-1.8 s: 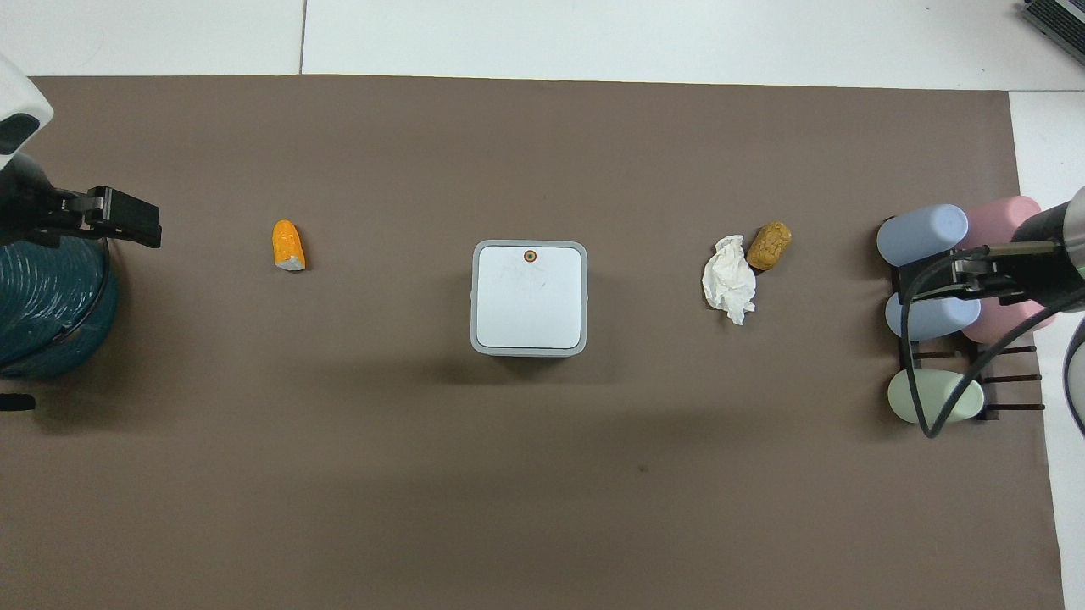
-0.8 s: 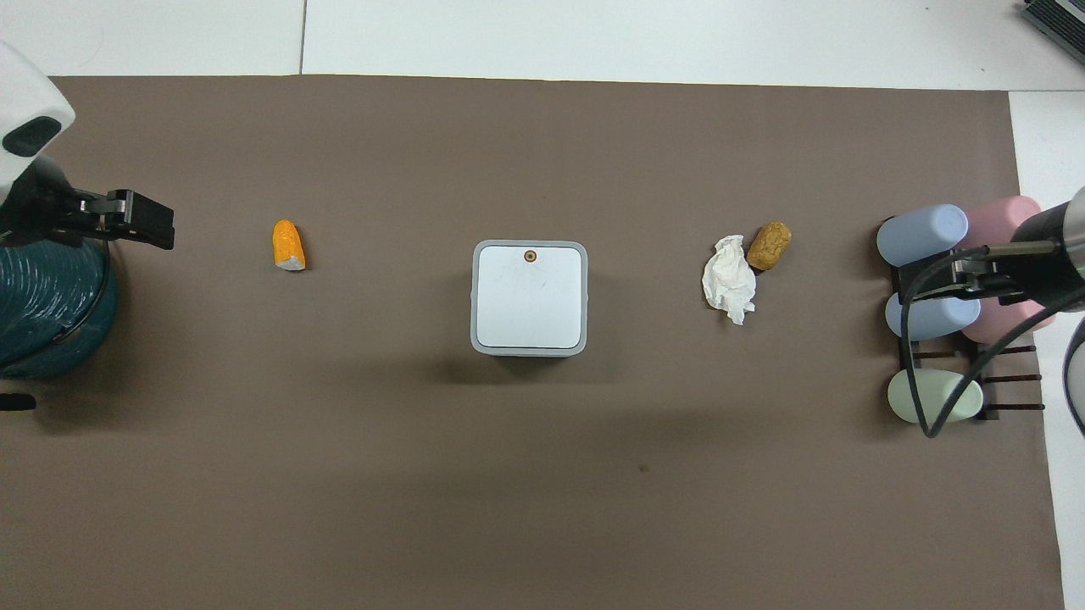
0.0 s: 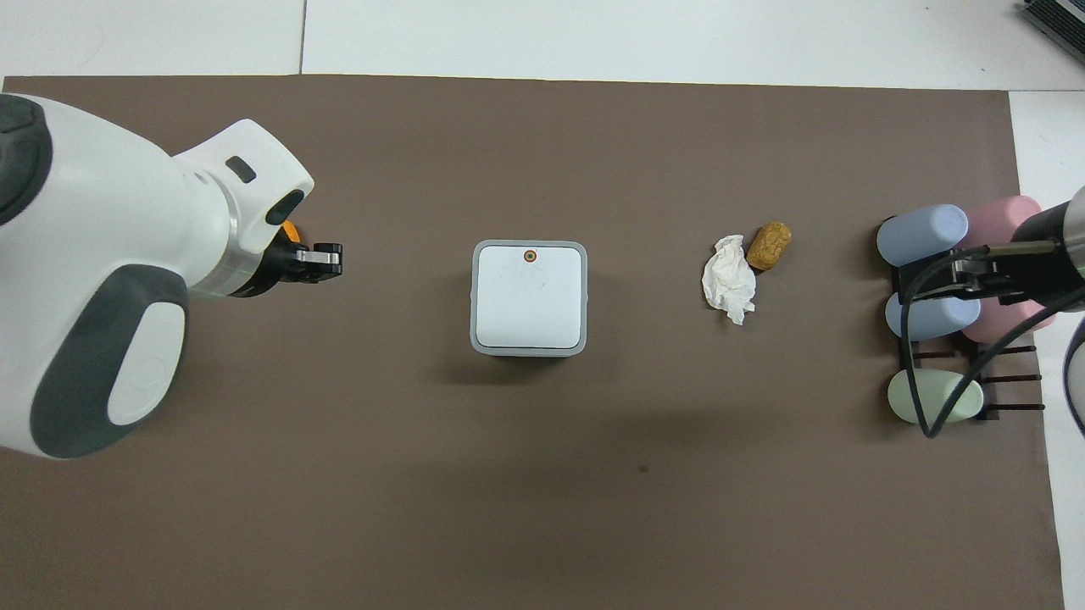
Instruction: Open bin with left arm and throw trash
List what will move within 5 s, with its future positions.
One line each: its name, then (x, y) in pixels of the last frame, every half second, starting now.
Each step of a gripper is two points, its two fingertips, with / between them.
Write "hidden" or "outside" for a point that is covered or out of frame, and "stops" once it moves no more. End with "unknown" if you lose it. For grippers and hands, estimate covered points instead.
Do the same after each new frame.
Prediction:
white bin lid: (529, 297) (529, 297) (529, 297) (529, 297) (529, 318) (529, 334) stops
brown food nugget: (770, 246) (770, 246) (770, 246) (770, 246) (770, 246) (770, 246) (774, 245) (775, 237) (706, 242) (579, 276) (519, 297)
robot's left gripper: (311, 269)/(310, 269) (442, 272)/(441, 272) (495, 265)/(494, 266) (527, 274)/(526, 274) (505, 272)/(504, 272) (367, 247)/(366, 247) (155, 232)/(154, 232) (161, 221)/(88, 228) (234, 232)/(158, 239) (280, 252)/(220, 258) (306, 246)/(260, 251)
robot's right gripper: (1003, 293)/(907, 293) (1003, 293)/(907, 293) (1000, 292)/(904, 292) (964, 254)/(876, 255) (884, 204)/(813, 204) (835, 217)/(774, 218) (814, 241)/(765, 240) (808, 231)/(783, 229) (724, 236)/(696, 233) (588, 284)/(558, 286) (542, 298)/(514, 303)

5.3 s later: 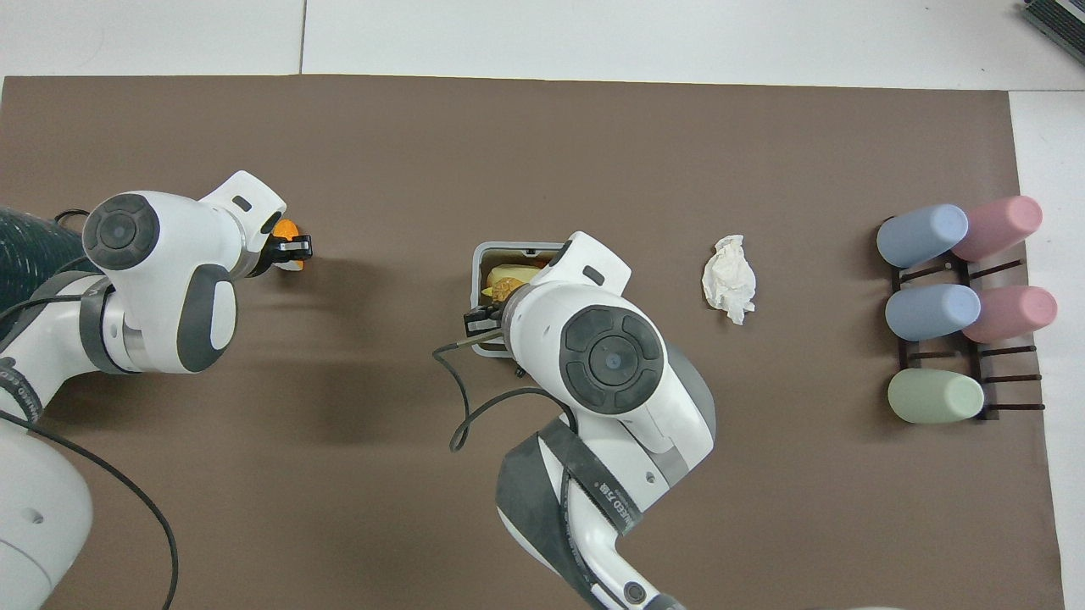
orange and white scrap: (288, 246) (275, 224) (339, 218) (460, 244) (520, 266) stops
crumpled white tissue: (729, 280) (729, 280) hidden (729, 280) (729, 280) (729, 280) (730, 279) (732, 276) (729, 265) (643, 264) (552, 278)
robot's left gripper: (299, 249)/(275, 251) (284, 227)/(261, 229) (339, 212)/(313, 215) (477, 254)/(450, 260) (520, 270)/(494, 275) (535, 271)/(510, 278) (550, 261)/(485, 279) (489, 231)/(417, 256) (297, 198)/(212, 221) (177, 192)/(85, 209) (184, 205)/(95, 217)
robot's right gripper: (535, 302)/(507, 308) (549, 300)/(492, 311) (619, 241)/(550, 243) (732, 211)/(666, 210) (774, 222)/(710, 225) (774, 245)/(715, 248) (756, 264)/(728, 265) (742, 258)/(742, 258) (751, 241)/(750, 241) (649, 241)/(648, 241) (562, 257)/(561, 256)

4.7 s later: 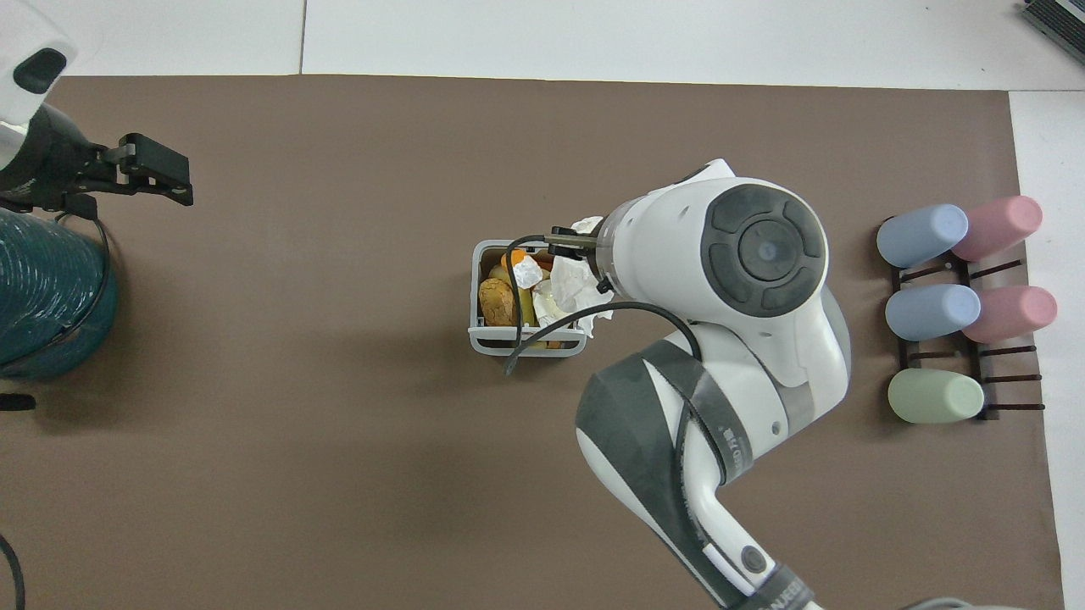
crumpled white tissue: (578, 278) (532, 278) (529, 282) stops
robot's left gripper: (180, 192)/(89, 207) (183, 214)/(94, 226) (188, 234)/(99, 245) stops
robot's right gripper: (598, 252)/(598, 251) (546, 259)/(545, 258) (536, 269)/(534, 269) (549, 272)/(531, 268) (655, 238)/(582, 228) (863, 263)/(777, 260) (1008, 271)/(907, 262) (1003, 275)/(904, 267) stops

